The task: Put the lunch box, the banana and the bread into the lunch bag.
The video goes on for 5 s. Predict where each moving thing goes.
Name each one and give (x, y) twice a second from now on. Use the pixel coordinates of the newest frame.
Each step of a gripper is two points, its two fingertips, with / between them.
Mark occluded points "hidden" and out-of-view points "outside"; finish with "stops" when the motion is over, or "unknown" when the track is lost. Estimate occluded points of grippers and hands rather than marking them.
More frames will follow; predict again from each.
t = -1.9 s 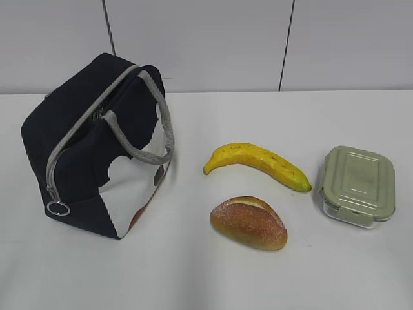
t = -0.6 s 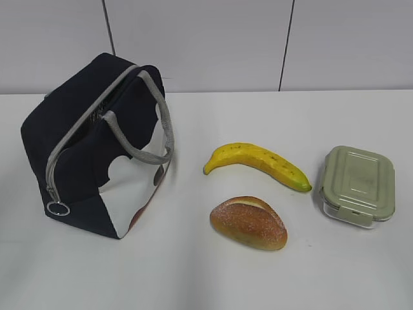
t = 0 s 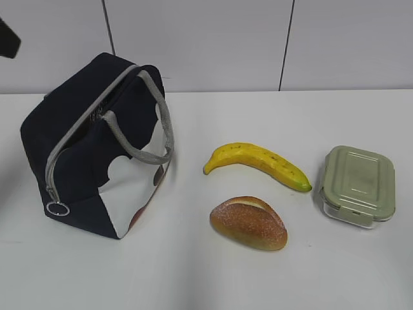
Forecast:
navy and white lunch bag: (98, 146) (98, 146) (98, 146) (98, 146) (103, 145) (109, 144) stops
robot's left gripper: outside/(13, 48) (51, 61)/(72, 62) (72, 78)/(88, 78) (83, 88)/(87, 88) (97, 83)/(97, 83) (101, 82)/(101, 82) stops
robot's right gripper: outside outside outside outside outside outside outside outside outside (376, 159)/outside (404, 143)/outside

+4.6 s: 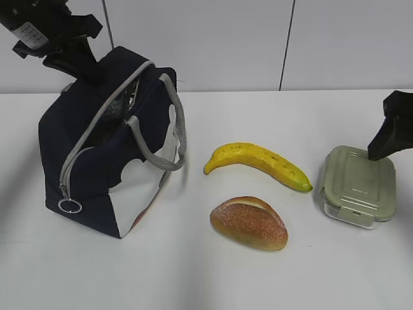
robot's right gripper: (373, 157)/outside (403, 141)/outside (399, 159)/outside (388, 179)/(412, 195) (373, 188)/(393, 205) (376, 181)/(392, 199) (380, 178)/(393, 195) (374, 185)/(387, 202) (374, 185)/(386, 202) (368, 187)/(377, 201) (366, 184)/(374, 197)

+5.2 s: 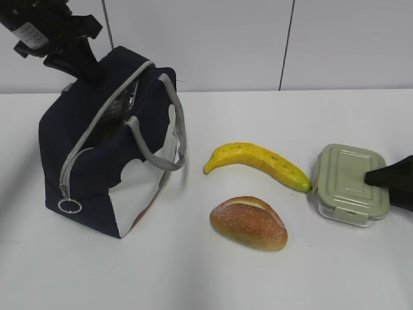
navy and white lunch bag: (110, 143) (110, 143) (111, 143) (115, 142) (117, 141) (119, 140) (125, 139) (130, 139) (127, 140) stops
green-lidded lunch box: (351, 184) (354, 176) (358, 159) (321, 104) (243, 60) (173, 56) (160, 90) (164, 110) (146, 115) (137, 126) (134, 135)
robot's left gripper: (102, 82)/(102, 81) (102, 82)/(102, 81) (103, 81)/(103, 81) (108, 79)/(108, 79) (109, 78)/(109, 78) (114, 75)/(114, 75) (116, 73)/(116, 73) stops
robot's right gripper: (366, 183)/(374, 196) (366, 182)/(374, 195) (374, 158)/(383, 171) (339, 102)/(348, 118) (253, 36)/(262, 59) (187, 41)/(201, 67) (177, 82)/(194, 101) (184, 88)/(203, 102) (142, 108)/(163, 120) (132, 123)/(153, 134) (134, 133)/(155, 144)

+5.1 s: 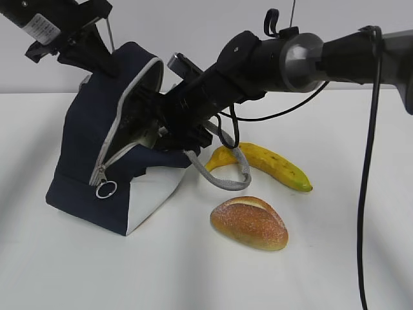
green-lidded lunch box: (133, 137) (134, 142) (132, 145) (132, 145) (131, 145) stops
yellow banana: (258, 163) (258, 163) (258, 163) (258, 163) (258, 163) (258, 163) (258, 163) (258, 163) (258, 163) (268, 153) (291, 129)
robot's right gripper: (132, 132)/(155, 144) (140, 118)/(167, 127) (205, 81)/(232, 79) (258, 103)/(281, 89) (273, 141)/(291, 126) (264, 163)/(281, 146) (262, 171)/(278, 154) (261, 171)/(273, 159) (263, 169)/(272, 160) (265, 167)/(273, 158) (280, 153)/(290, 146)

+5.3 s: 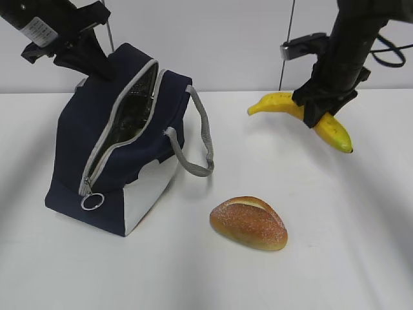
navy and white lunch bag: (121, 139) (121, 139) (124, 139) (125, 139) (125, 139) (126, 139) (127, 138) (128, 137) stops
green-lidded lunch box: (128, 146) (129, 146) (131, 145) (131, 145) (131, 145) (131, 145) hidden hidden hidden (138, 146) (138, 146)
yellow banana: (304, 116) (285, 56) (248, 40) (210, 69) (199, 100) (192, 107) (174, 105) (153, 103) (141, 120) (133, 134) (132, 136)
robot's left gripper: (113, 77)/(113, 77) (113, 77)/(113, 77) (117, 74)/(117, 74) (117, 74)/(117, 74) (118, 74)/(118, 74) (119, 73)/(119, 73) stops
robot's right gripper: (308, 125)/(320, 118) (282, 64)/(298, 66) (253, 44)/(268, 53) (205, 83)/(223, 87) (210, 108)/(229, 109) (199, 117)/(217, 120) (170, 120)/(189, 128) (144, 99)/(162, 111) (135, 122)/(154, 133) (129, 100)/(163, 116) (199, 70)/(232, 76)

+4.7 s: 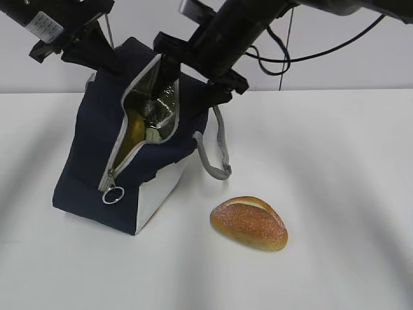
brown bread roll: (248, 223) (248, 223) (248, 223) (248, 223) (248, 223) (249, 222) (244, 172) (221, 109) (169, 91) (155, 109) (148, 136)
robot's right gripper: (158, 96)/(191, 109) (215, 46)/(250, 49) (275, 142)/(305, 129) (267, 205)/(288, 184) (259, 227)/(272, 198) (246, 248)/(257, 219) (247, 208)/(254, 191) (216, 114)/(232, 106) (151, 89)/(173, 98) (132, 111)/(154, 121) (125, 125)/(162, 133)

